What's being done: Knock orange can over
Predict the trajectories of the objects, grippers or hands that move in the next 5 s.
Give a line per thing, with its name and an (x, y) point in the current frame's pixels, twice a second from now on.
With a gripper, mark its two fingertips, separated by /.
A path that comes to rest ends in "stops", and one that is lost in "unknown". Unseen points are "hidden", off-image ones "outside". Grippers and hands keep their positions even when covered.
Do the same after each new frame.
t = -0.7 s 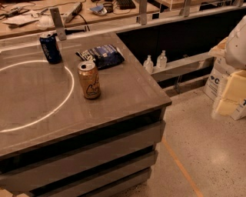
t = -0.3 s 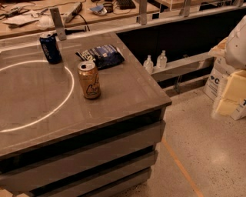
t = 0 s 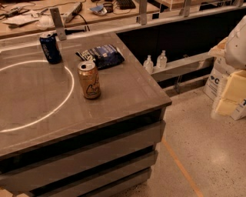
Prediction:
orange soda can: (90, 80) (90, 80) (90, 80) (90, 80) (90, 80) (90, 80) (90, 80) (90, 80) (87, 82) (86, 83) (88, 72)
robot gripper: (209, 53)/(216, 116) (201, 55)/(199, 114) (183, 49)/(174, 103) (165, 43)/(152, 93) (150, 48)/(138, 97) (131, 54)/(118, 101) (114, 55)/(99, 101) (102, 57)/(86, 100) (91, 64)/(79, 95) (84, 69)/(76, 87) (85, 57)/(80, 79)

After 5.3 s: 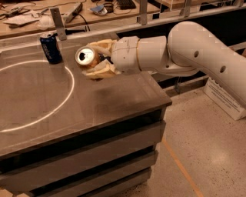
orange soda can: (91, 62) (91, 59) (92, 62) (92, 67) (93, 72) (90, 77) (88, 82) (87, 88) (90, 94) stops
robot gripper: (87, 47)/(83, 73) (86, 46)/(84, 72) (85, 49)/(87, 75) (83, 56)/(91, 80) (82, 62)/(95, 86) (79, 69)/(93, 91) (75, 75)/(92, 96) (71, 76)/(96, 102) (63, 67)/(109, 108) (64, 65)/(110, 108) (67, 62)/(113, 107)

